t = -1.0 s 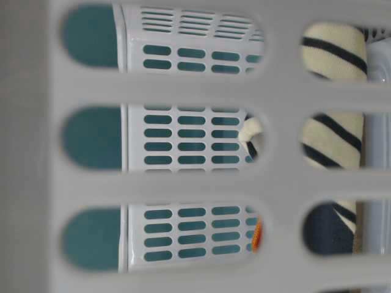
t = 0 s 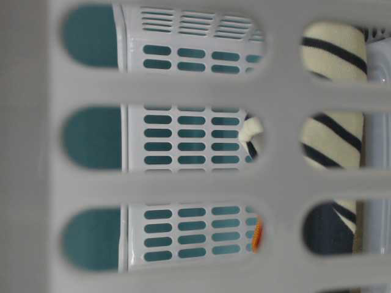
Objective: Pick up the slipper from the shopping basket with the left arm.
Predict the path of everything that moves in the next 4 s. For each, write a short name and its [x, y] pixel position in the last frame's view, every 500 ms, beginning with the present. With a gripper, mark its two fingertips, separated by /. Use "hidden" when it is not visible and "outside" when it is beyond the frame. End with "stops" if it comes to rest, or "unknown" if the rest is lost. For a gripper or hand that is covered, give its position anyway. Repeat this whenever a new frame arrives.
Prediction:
cream and navy striped slipper: [323, 150] [323, 150] [323, 150] [325, 150] [335, 150] [325, 153] [93, 169] [42, 175] [42, 179]
black two-finger gripper: outside [126, 76]/[126, 129] [167, 64]/[170, 101] [257, 87]/[256, 119] [337, 99]/[339, 115] [269, 119]/[269, 127] outside outside outside

